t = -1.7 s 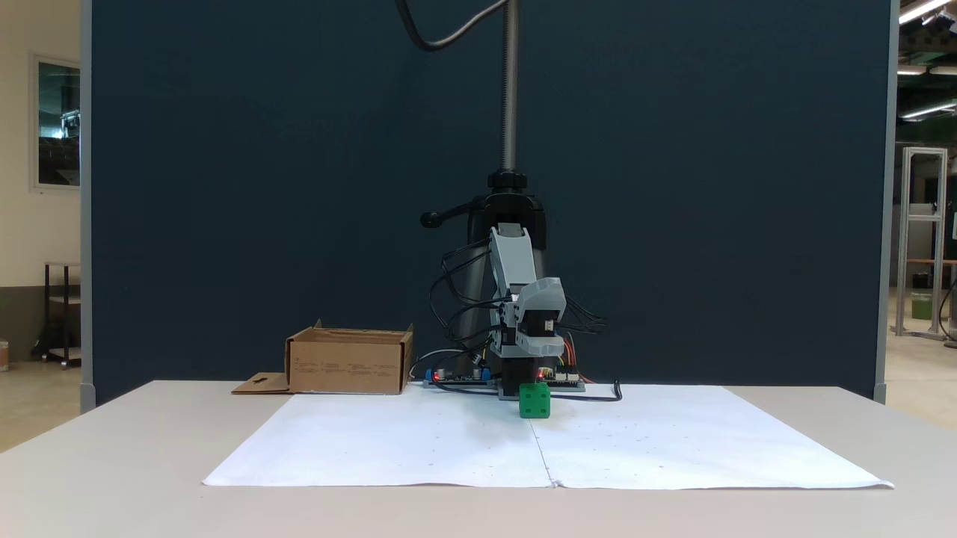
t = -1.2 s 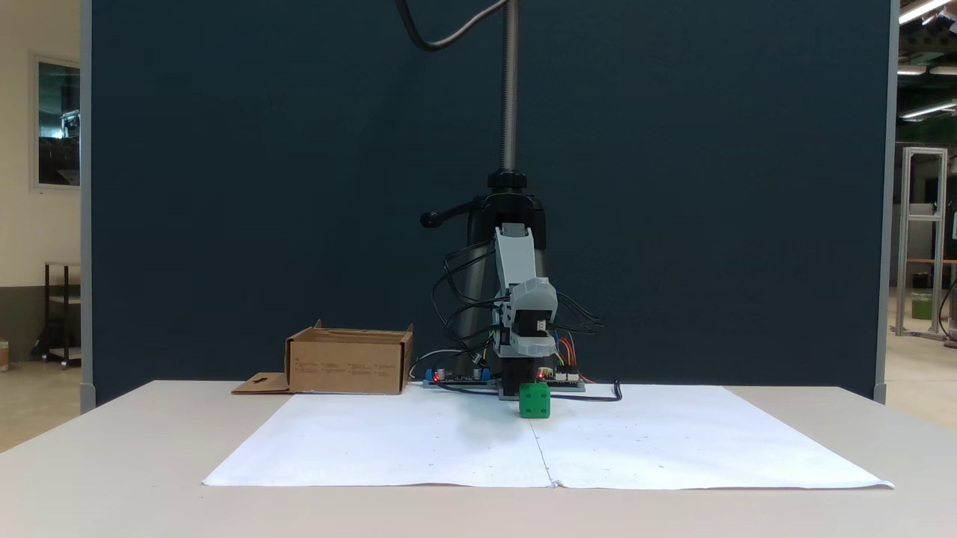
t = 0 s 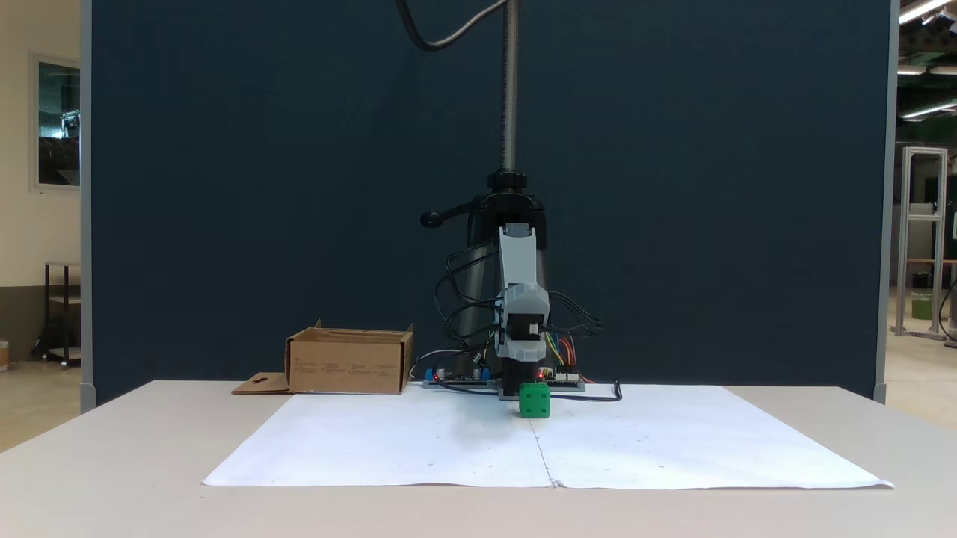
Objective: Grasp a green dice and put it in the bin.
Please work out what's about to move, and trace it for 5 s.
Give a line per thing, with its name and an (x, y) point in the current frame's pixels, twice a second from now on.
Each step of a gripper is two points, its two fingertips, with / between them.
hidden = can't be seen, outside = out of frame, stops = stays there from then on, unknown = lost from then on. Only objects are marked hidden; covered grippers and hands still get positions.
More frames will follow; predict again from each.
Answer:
gripper: (533, 294)/(533, 343) (530, 303)/(533, 347) (524, 312)/(532, 338) (533, 341)/(536, 348) (542, 346)/(537, 349) (544, 354)/(537, 352) (541, 370)/(536, 362) (534, 379)/(535, 367) (537, 394)/(537, 378) (541, 410)/(540, 392) (540, 417)/(540, 401)

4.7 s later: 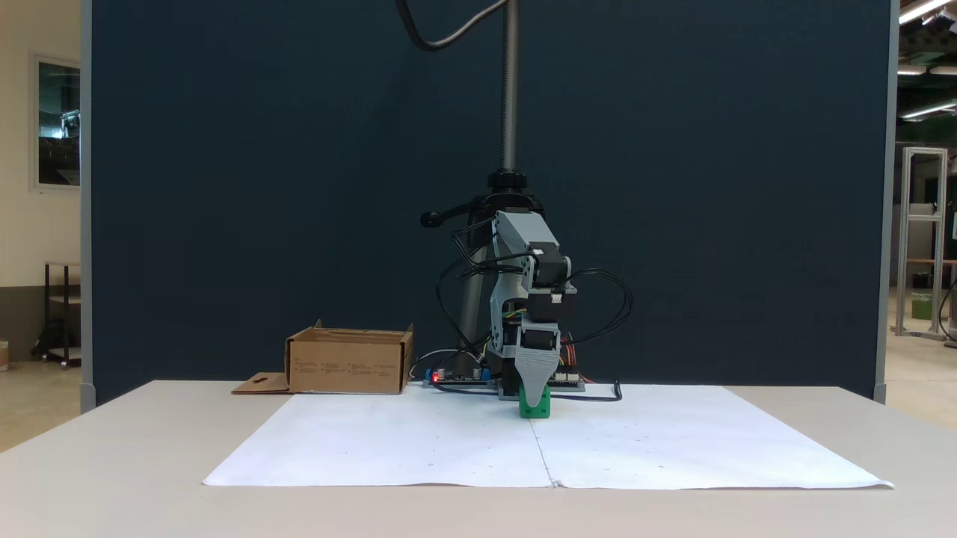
green dice: (534, 400) (534, 400) (534, 400) (534, 400) (534, 400) (533, 397) (497, 365) (360, 298) (358, 300) hidden hidden
gripper: (539, 414)/(538, 395) (542, 419)/(541, 405) (535, 422)/(538, 410) (537, 426)/(539, 416) (537, 427)/(539, 420) (537, 425)/(538, 420) (520, 382)/(527, 389) (309, 302)/(327, 319) (342, 311)/(361, 319) (337, 336)/(358, 342) (309, 311)/(342, 326)

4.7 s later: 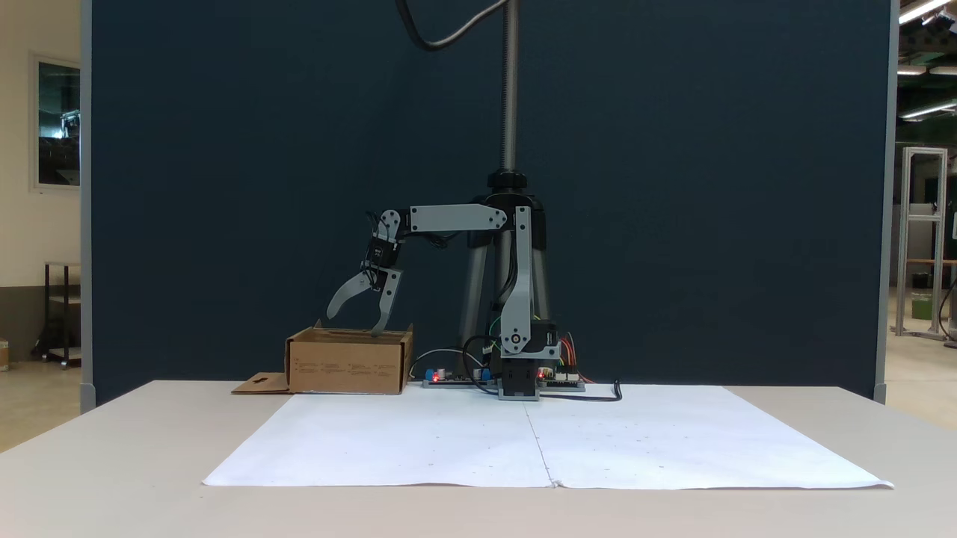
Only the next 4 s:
gripper: (324, 331)/(359, 341) (276, 290)/(310, 314) (355, 249)/(382, 287) (508, 238)/(510, 281) (536, 238)/(535, 287) (535, 326)/(533, 369) (538, 329)/(536, 374) (533, 283)/(533, 333) (532, 250)/(533, 298)

